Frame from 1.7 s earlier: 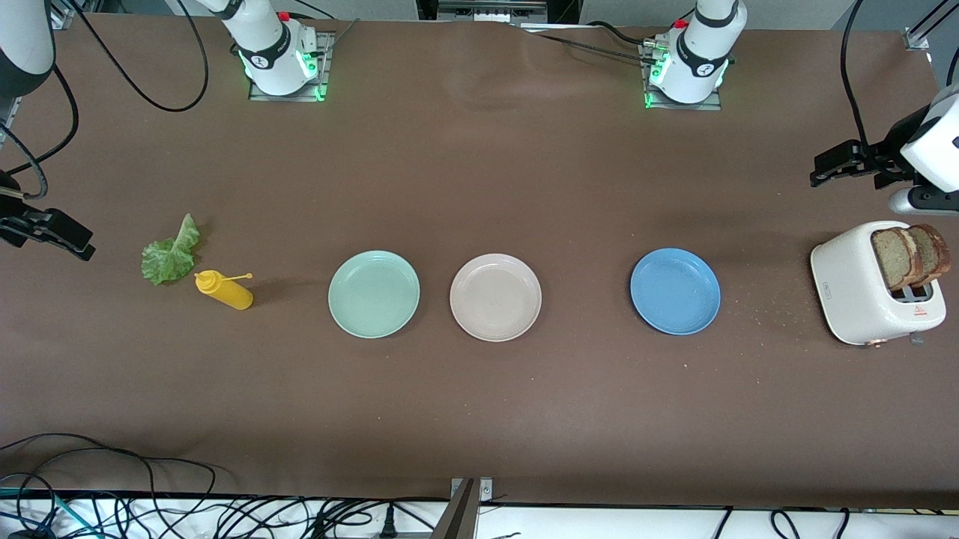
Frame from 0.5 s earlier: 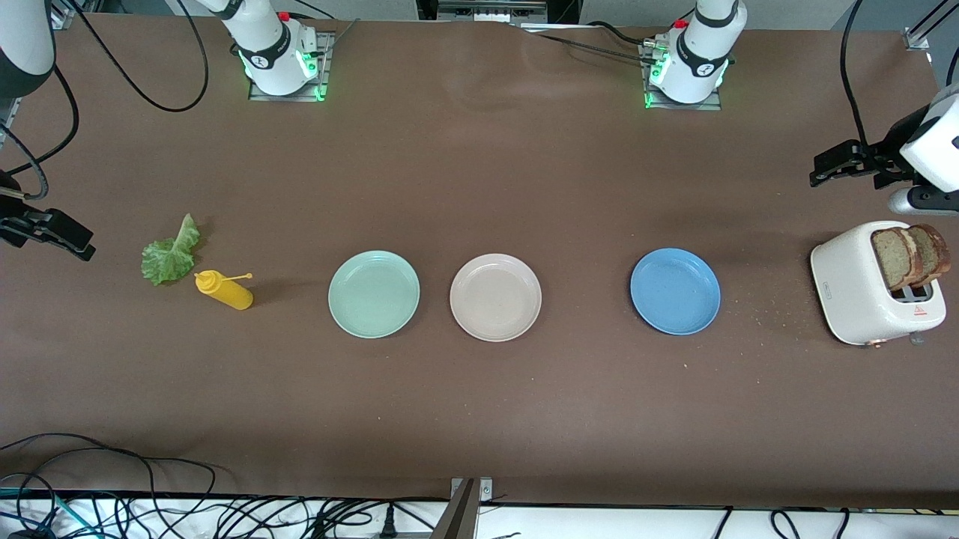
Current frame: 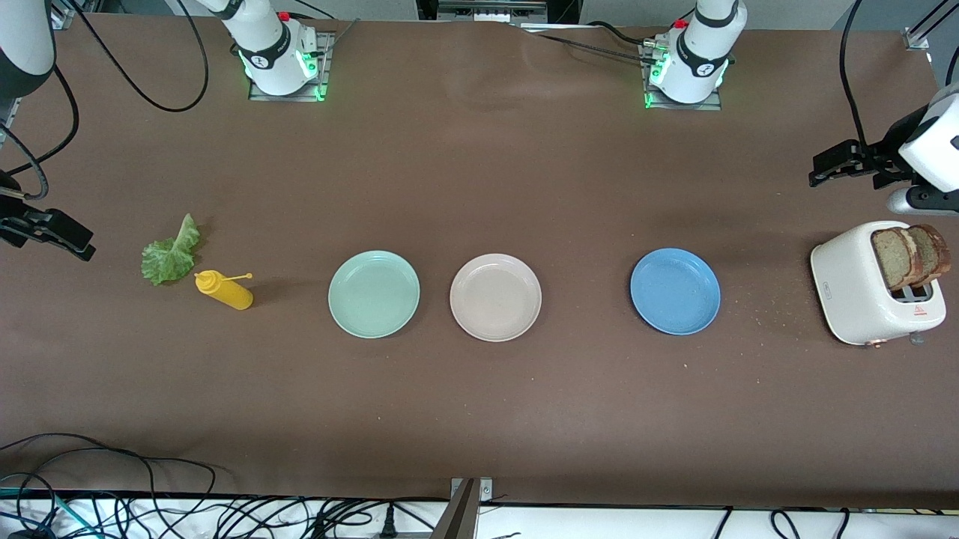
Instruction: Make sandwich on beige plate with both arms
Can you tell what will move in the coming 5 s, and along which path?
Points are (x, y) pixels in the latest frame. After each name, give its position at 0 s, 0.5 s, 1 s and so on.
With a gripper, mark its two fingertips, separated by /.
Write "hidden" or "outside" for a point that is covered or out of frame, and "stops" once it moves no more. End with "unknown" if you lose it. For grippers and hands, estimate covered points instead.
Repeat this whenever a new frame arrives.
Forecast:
robot's left gripper: (812, 180)/(872, 183) (811, 180)/(870, 183) (810, 179)/(870, 182) (810, 179)/(870, 182) (809, 181)/(868, 183) (819, 204)/(873, 202) (856, 217)/(911, 210) (885, 252)/(937, 247) (885, 259)/(931, 254) (898, 259)/(914, 257) (912, 259)/(919, 258)
robot's right gripper: (25, 242)/(87, 255) (25, 242)/(87, 255) (25, 242)/(87, 255) (25, 242)/(87, 255) (25, 242)/(87, 255) (26, 243)/(87, 255) (26, 243)/(88, 255) (27, 243)/(88, 255) (42, 244)/(100, 255) (85, 229)/(136, 240) (110, 237)/(159, 247)

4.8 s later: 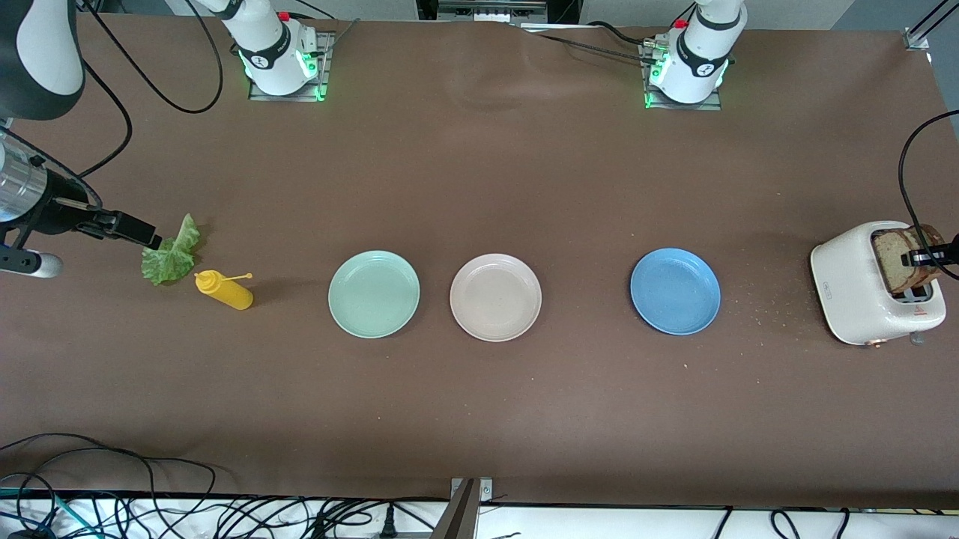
light brown bread slice: (899, 260) (854, 258) (765, 255) (643, 257) (563, 275) (534, 283) (508, 290) (501, 290) (494, 287) stops
robot's left gripper: (905, 260)/(911, 259) (913, 254)/(919, 254) (774, 248)/(777, 249) (654, 254)/(656, 255) (582, 274)/(583, 275) (541, 294)/(543, 295) (524, 290)/(526, 291) (515, 290)/(517, 291) (511, 288)/(512, 288) (505, 286)/(506, 286) (502, 285)/(510, 287)
robot's right gripper: (105, 234)/(155, 244) (109, 239)/(159, 249) (106, 239)/(156, 250) (105, 239)/(155, 250) (105, 239)/(154, 250) (96, 238)/(144, 251) (64, 236)/(112, 253) (58, 238)/(104, 256) (100, 249)/(140, 266) (128, 244)/(165, 260) (147, 244)/(181, 260)

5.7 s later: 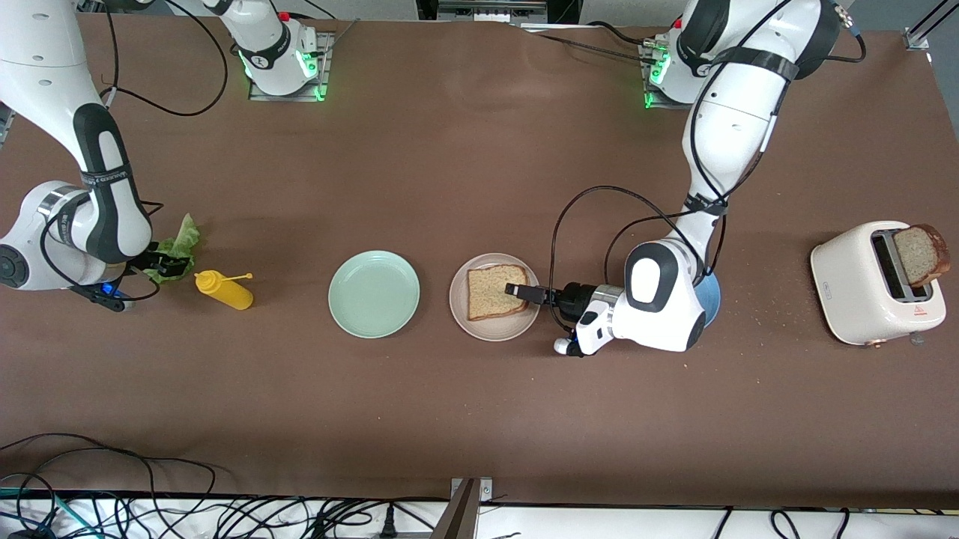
green lettuce leaf: (172, 253) (177, 251) (166, 248) (126, 235) (153, 236) (261, 247) (367, 282) (454, 309) (480, 304) (494, 292) (504, 283)
robot's left gripper: (505, 287)/(527, 291) (509, 288)/(532, 292) (525, 288)/(552, 292) (577, 285)/(612, 288) (681, 274)/(723, 276) (743, 258)/(793, 259) (767, 251)/(821, 251) (768, 251)/(822, 251) (773, 252)/(826, 250) stops
robot's right gripper: (154, 246)/(183, 261) (169, 253)/(174, 255) (163, 254)/(167, 255) (107, 240)/(112, 241) (138, 245)/(143, 246) (250, 252)/(255, 254) (349, 281)/(352, 285) (445, 308)/(446, 312) (468, 301)/(469, 305) (482, 287)/(483, 290) (484, 283)/(485, 287)

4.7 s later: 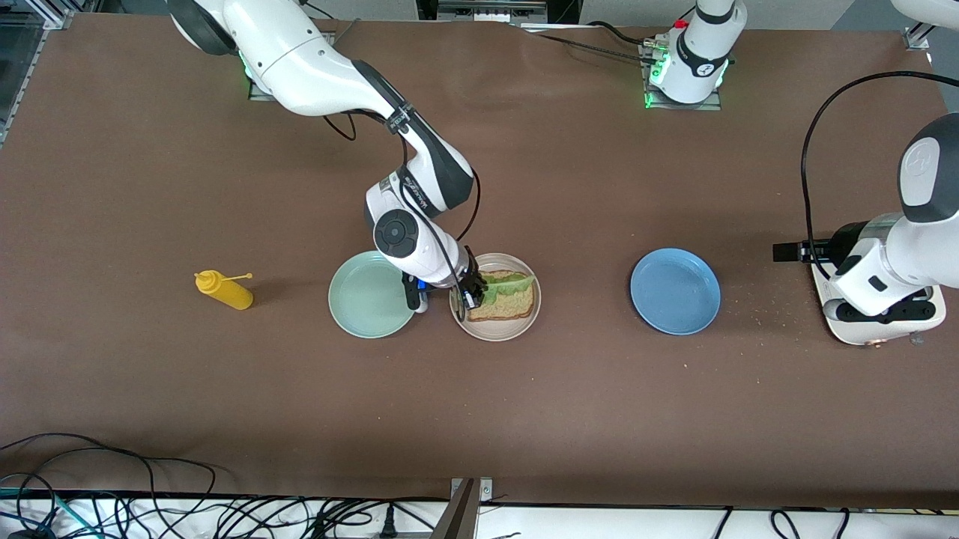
robot's right gripper: (481, 286)/(482, 290) (484, 280)/(486, 291) (479, 277)/(484, 303) (459, 265)/(468, 306) (357, 237)/(380, 280) (193, 219)/(233, 249) (80, 236)/(129, 238) (79, 273)/(110, 241) (125, 295)/(141, 251) (157, 299)/(169, 257) (183, 310)/(195, 271)

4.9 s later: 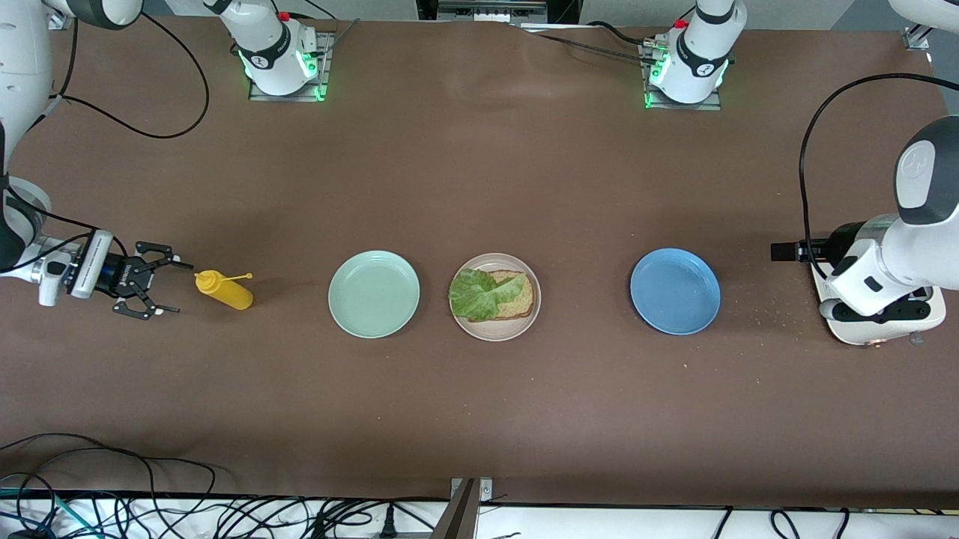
yellow mustard bottle: (225, 289) (225, 289) (225, 289) (227, 295) (239, 313) (273, 335) (318, 344) (343, 332) (367, 321) (387, 306) (394, 279)
robot's right gripper: (180, 309)/(193, 270) (193, 316)/(207, 277) (215, 315)/(228, 277) (230, 316)/(242, 284) (251, 325)/(254, 317) (280, 350)/(282, 345) (324, 358)/(327, 353) (359, 344)/(362, 339) (366, 327)/(370, 323) (375, 310)/(378, 307) (376, 284)/(379, 281)

